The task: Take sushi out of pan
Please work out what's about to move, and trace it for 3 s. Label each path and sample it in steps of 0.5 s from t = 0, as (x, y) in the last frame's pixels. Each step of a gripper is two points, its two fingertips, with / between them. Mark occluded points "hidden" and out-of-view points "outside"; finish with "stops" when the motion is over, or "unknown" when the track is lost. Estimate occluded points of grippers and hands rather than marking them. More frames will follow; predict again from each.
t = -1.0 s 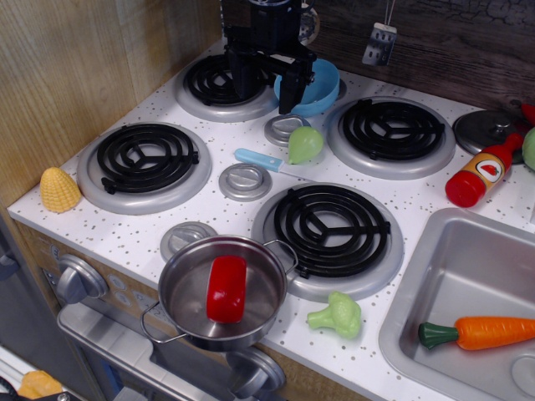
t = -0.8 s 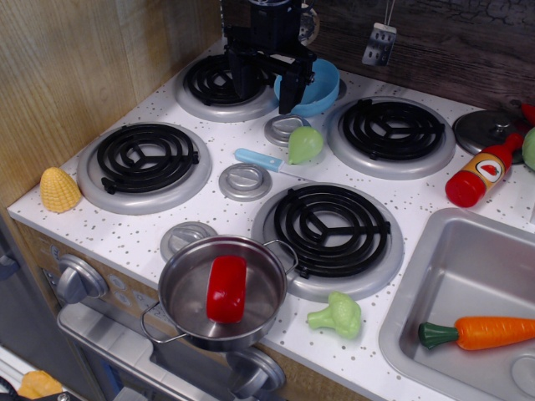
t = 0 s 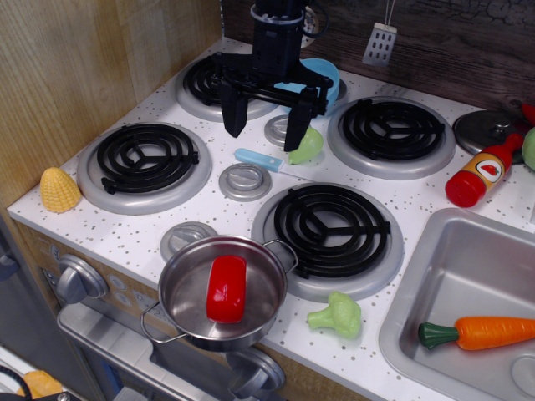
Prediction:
red toy sushi: (227, 289) (227, 289) (227, 289) (227, 289) (225, 288) (239, 247) (265, 178)
black robot gripper: (235, 137)/(290, 151) (229, 196)/(298, 206) (209, 245)/(280, 252) (199, 278)/(265, 281) (201, 292)/(249, 294) (215, 249)/(265, 253) (239, 177)/(292, 187)

